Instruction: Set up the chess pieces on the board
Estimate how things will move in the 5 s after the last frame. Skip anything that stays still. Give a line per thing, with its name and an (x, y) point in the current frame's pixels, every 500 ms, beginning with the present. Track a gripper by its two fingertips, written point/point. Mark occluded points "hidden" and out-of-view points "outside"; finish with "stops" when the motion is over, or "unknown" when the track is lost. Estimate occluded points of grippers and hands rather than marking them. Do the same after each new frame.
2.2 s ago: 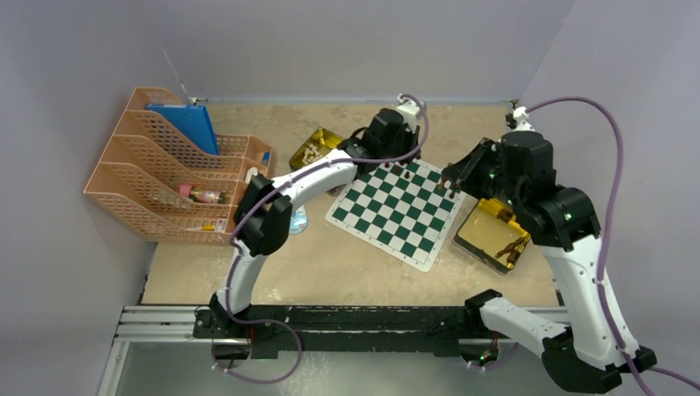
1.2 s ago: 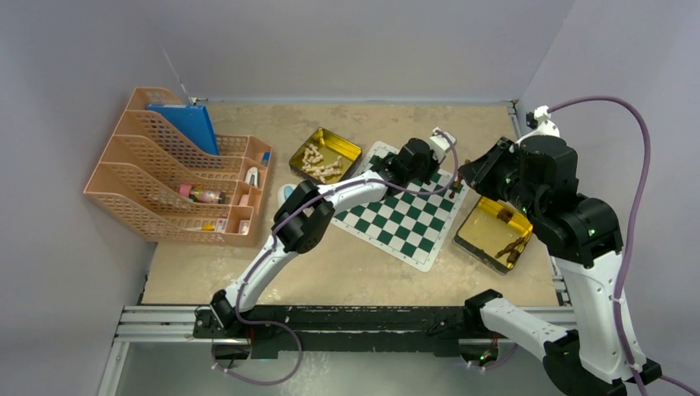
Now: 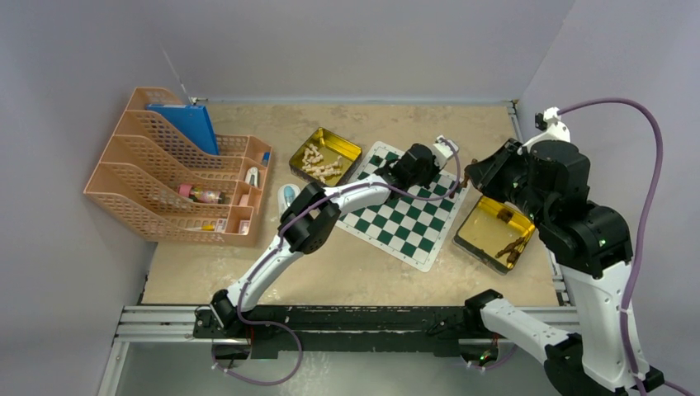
dark brown chess piece: (465, 180) (466, 180) (467, 180) (467, 180) (467, 180) (467, 180) (468, 180) (468, 180) (460, 179) (428, 170) (405, 156)
robot's left gripper: (435, 170)/(437, 173) (437, 172)/(439, 175) (435, 173)/(438, 177) (433, 171)/(439, 177) (433, 170)/(439, 176) (433, 173)/(438, 178) (436, 170)/(440, 174) (434, 168)/(441, 175) (423, 170)/(432, 177) (380, 130)/(393, 134) (385, 148)/(395, 155)
robot's right gripper: (470, 166)/(473, 167) (470, 166)/(473, 168) (470, 167)/(473, 168) (470, 167)/(473, 168) (470, 167)/(473, 168) (470, 167)/(474, 168) (472, 166)/(475, 168) (472, 166)/(475, 168) (465, 165)/(468, 166) (430, 160)/(432, 163) (413, 144)/(414, 146)

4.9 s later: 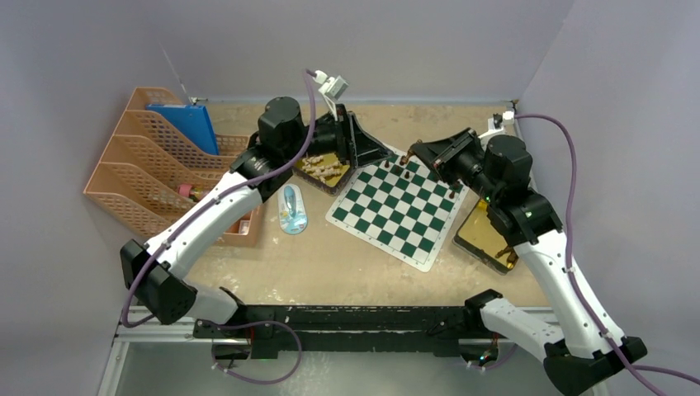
dark brown chess piece: (406, 158) (402, 152) (400, 149) (401, 150) (400, 154) (396, 160) (393, 165) (387, 170) (374, 180) (366, 187) (358, 193)
robot's left gripper: (383, 144)/(393, 151) (393, 158)/(401, 161) (398, 157)/(402, 158) (400, 158)/(402, 158) (398, 164)/(399, 165) (392, 172)/(392, 174) (390, 175)/(390, 177) (386, 178)/(387, 181) (372, 187)/(374, 188) (362, 195)/(364, 197) (356, 201)/(358, 203)
robot's right gripper: (414, 146)/(415, 148) (407, 141)/(408, 143) (404, 141)/(405, 143) (405, 142)/(407, 145) (403, 145)/(407, 150) (403, 148)/(407, 152) (399, 155)/(401, 157) (408, 152)/(409, 153) (427, 146)/(428, 147) (439, 176)/(440, 177) (444, 188)/(445, 189)

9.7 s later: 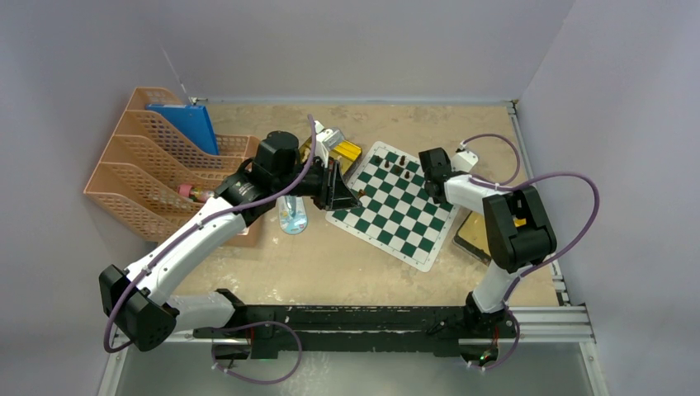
dark brown chess piece: (362, 194) (359, 197) (353, 205) (348, 213) (349, 216) hidden (340, 207) (333, 195) (332, 188) (332, 184) (332, 180)
robot's left gripper: (359, 202)/(361, 203) (357, 205)/(360, 206) (352, 213)/(355, 214) (344, 222)/(347, 221) (345, 223)/(348, 222) (347, 220)/(350, 219) (347, 187)/(355, 184) (334, 160)/(344, 160) (338, 170)/(345, 170) (337, 170)/(346, 170) (332, 170)/(344, 169)
robot's right gripper: (439, 187)/(442, 189) (438, 184)/(446, 190) (429, 162)/(439, 167) (361, 194)/(370, 184) (347, 221)/(349, 203) (345, 216)/(346, 211) (340, 208)/(342, 205) (331, 196)/(334, 194) (331, 187)/(334, 186) (333, 185)/(336, 183) (333, 181)/(336, 179)

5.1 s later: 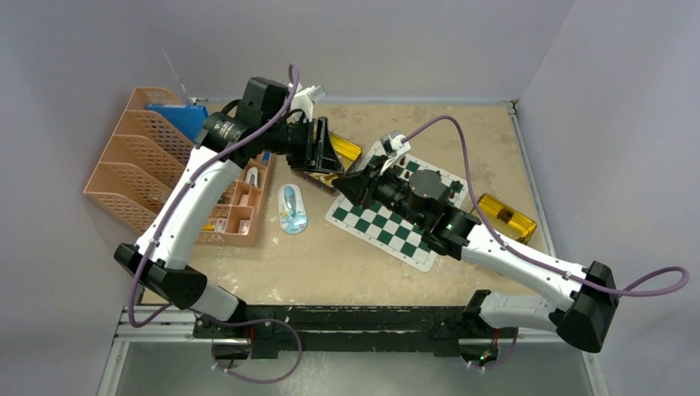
dark brown chess piece: (332, 178) (344, 164) (355, 150) (363, 140) hidden hidden hidden hidden hidden hidden (381, 151)
robot's left gripper: (331, 169)/(344, 169) (340, 169)/(344, 169) (343, 154)/(347, 154) (373, 131)/(377, 132) (384, 135)/(387, 136) (384, 143)/(387, 145) (383, 148)/(386, 150) (381, 149)/(384, 151) (379, 147)/(385, 151) (379, 145)/(391, 151) (353, 120)/(372, 122)
robot's right gripper: (334, 180)/(336, 178) (334, 179)/(336, 178) (347, 191)/(368, 179) (394, 191)/(419, 180) (403, 186)/(429, 179) (396, 186)/(424, 180) (398, 184)/(426, 179) (397, 183)/(426, 178) (396, 182)/(425, 176) (393, 184)/(421, 181) (385, 177)/(414, 185)

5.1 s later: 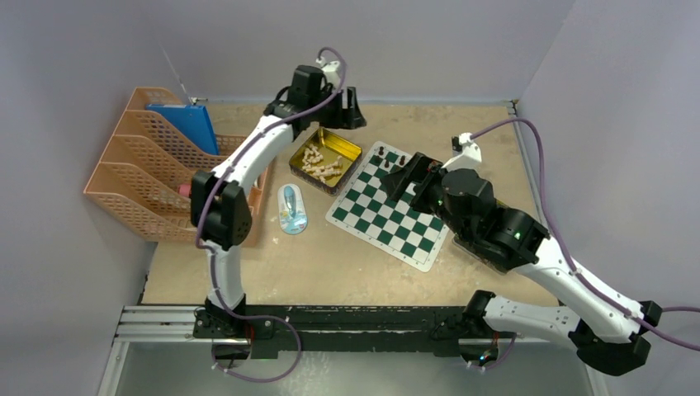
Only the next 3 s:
robot's left gripper: (347, 122)/(366, 124) (330, 173)/(347, 172) (328, 201)/(345, 201) (319, 212)/(336, 212) stops
robot's right gripper: (383, 177)/(413, 185) (371, 182)/(399, 195) (445, 185)/(454, 198) (498, 193)/(501, 202) (508, 204)/(509, 213) (505, 206)/(505, 214) (505, 209)/(506, 219)

